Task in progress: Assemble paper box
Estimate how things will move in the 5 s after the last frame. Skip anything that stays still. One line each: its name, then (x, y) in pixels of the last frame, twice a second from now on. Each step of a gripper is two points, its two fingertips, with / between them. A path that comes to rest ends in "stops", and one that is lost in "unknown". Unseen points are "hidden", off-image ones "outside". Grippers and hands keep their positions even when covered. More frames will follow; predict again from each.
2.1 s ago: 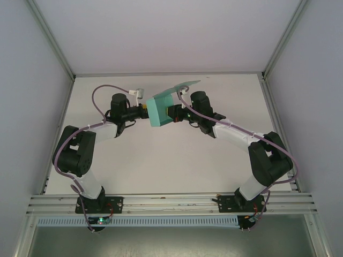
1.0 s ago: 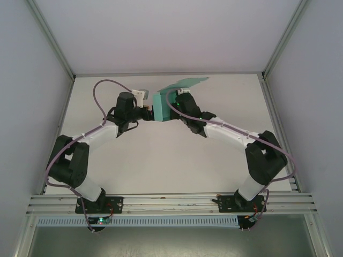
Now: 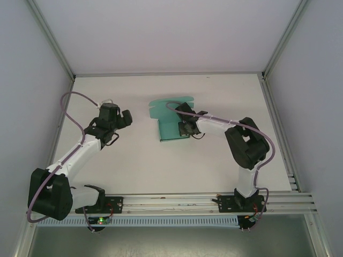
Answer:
teal paper box: (173, 117) (174, 116) (175, 114) (177, 113) (177, 112) (176, 111) (174, 108) (170, 103) (171, 102) (170, 103) (164, 107)
robot's left gripper: (108, 120)/(127, 113) (111, 121)/(129, 115) (115, 121)/(133, 116) (117, 121)/(135, 117) (117, 120)/(135, 116) (117, 120)/(135, 115) (117, 119)/(135, 115) (129, 114)/(145, 111) (153, 107)/(165, 111) (152, 99)/(165, 104) (128, 111)/(147, 111)
robot's right gripper: (185, 129)/(186, 129) (181, 126)/(191, 125) (186, 121)/(194, 121) (187, 123)/(188, 123) (187, 124)/(188, 124) (187, 123)/(188, 123) (189, 122)/(190, 122) (180, 98)/(180, 98) (169, 105)/(169, 104) (168, 99)/(168, 99) (176, 102)/(177, 101)

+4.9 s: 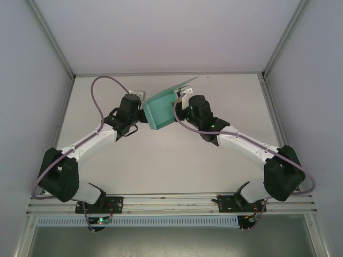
teal paper box: (163, 106) (167, 109) (170, 113) (173, 117) (174, 118) (174, 118) (174, 118) (174, 117) (174, 109) (169, 107) (169, 111)
robot's left gripper: (137, 107)/(156, 108) (113, 118)/(133, 116) (113, 118)/(133, 116) (118, 119)/(137, 118) (127, 112)/(146, 113) (148, 97)/(159, 107) (155, 105)/(158, 111) (158, 107)/(158, 107) (158, 101)/(158, 101) (158, 96)/(158, 96) (158, 100)/(158, 100)
robot's right gripper: (174, 101)/(174, 101) (180, 107)/(181, 107) (185, 127)/(186, 127) (183, 127)/(190, 127) (182, 113)/(200, 108) (182, 106)/(188, 93) (187, 111)/(189, 104) (190, 111)/(190, 110) (188, 101)/(188, 100) (181, 97)/(181, 97) (180, 101)/(180, 101)

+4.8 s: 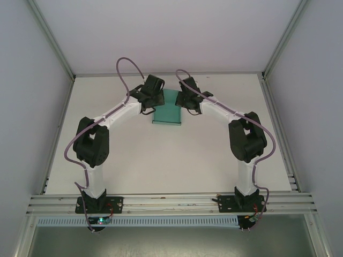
teal paper box: (168, 108) (172, 116) (171, 120) (165, 126) (159, 130) stops
robot's left gripper: (158, 98)/(158, 98) (160, 108)/(160, 108) (159, 117)/(159, 117) (149, 127)/(162, 127) (136, 118)/(155, 115) (133, 120)/(149, 114) (143, 126)/(152, 122) (144, 128)/(151, 125) (145, 127)/(151, 125) (146, 126)/(148, 125) (146, 126)/(147, 125)
robot's right gripper: (180, 99)/(181, 99) (183, 107)/(183, 107) (182, 116)/(182, 116) (176, 118)/(177, 118) (170, 122)/(171, 122) (169, 123)/(169, 123) (170, 130)/(172, 129) (172, 144)/(183, 137) (173, 129)/(189, 126) (168, 125)/(180, 128) (162, 124)/(171, 128)

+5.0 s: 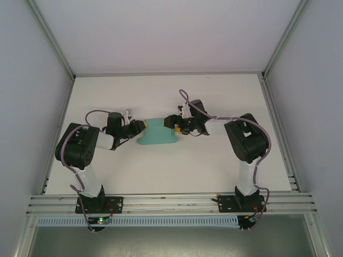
teal paper box: (158, 132) (158, 131) (174, 116) (176, 117) (176, 117) (174, 118) (170, 128) (168, 133) stops
robot's left gripper: (146, 126)/(147, 125) (142, 127)/(149, 122) (162, 107)/(174, 125) (162, 114)/(168, 133) (166, 115)/(168, 123) (163, 113)/(165, 121) (162, 131)/(162, 137) stops
robot's right gripper: (162, 124)/(171, 128) (162, 121)/(166, 124) (179, 109)/(182, 114) (180, 109)/(182, 117) (182, 109)/(184, 120) (207, 102)/(215, 116) (204, 104)/(220, 99) (183, 120)/(192, 112) (181, 121)/(184, 117) (181, 121)/(182, 121) (178, 120)/(179, 120)

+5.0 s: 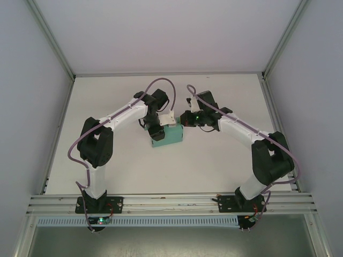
teal paper box: (166, 132) (166, 133) (164, 134) (160, 140) (161, 140) (161, 141) (162, 141) (162, 142) (164, 142) (166, 143) (168, 143)
robot's left gripper: (159, 132)/(162, 138) (159, 133)/(162, 139) (158, 128)/(165, 140) (142, 121)/(157, 132) (140, 130)/(147, 134) (143, 133)/(145, 134) (146, 135)/(146, 135) (147, 137)/(147, 137) (149, 140)/(149, 140) (152, 141)/(152, 141) (152, 139)/(152, 139)
robot's right gripper: (178, 120)/(179, 120) (178, 122)/(179, 122) (176, 125)/(176, 125) (173, 128)/(173, 128) (177, 131)/(177, 131) (175, 131)/(176, 131) (175, 133)/(175, 133) (175, 134)/(176, 134) (178, 137)/(178, 137) (179, 136)/(192, 133) (177, 129)/(186, 128)

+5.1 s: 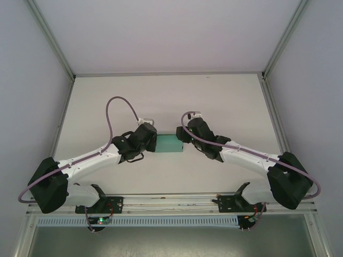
teal paper box: (168, 143) (167, 145) (167, 145) (168, 144) (170, 142) (170, 140) (171, 137) (171, 134) (173, 130) (175, 127) (176, 123)
robot's left gripper: (152, 139)/(152, 139) (143, 147)/(157, 150) (137, 140)/(153, 139) (146, 148)/(155, 146) (152, 143)/(156, 142) (146, 136)/(160, 135) (121, 131)/(141, 128) (107, 137)/(127, 132) (104, 138)/(125, 133) (105, 132)/(125, 127) (93, 132)/(111, 128)
robot's right gripper: (177, 129)/(185, 129) (178, 131)/(183, 132) (177, 131)/(182, 131) (177, 133)/(182, 134) (180, 133)/(185, 133) (170, 122)/(184, 114) (170, 135)/(168, 115) (171, 140)/(168, 132) (172, 125)/(172, 115) (172, 144)/(173, 125) (222, 123)/(241, 120)

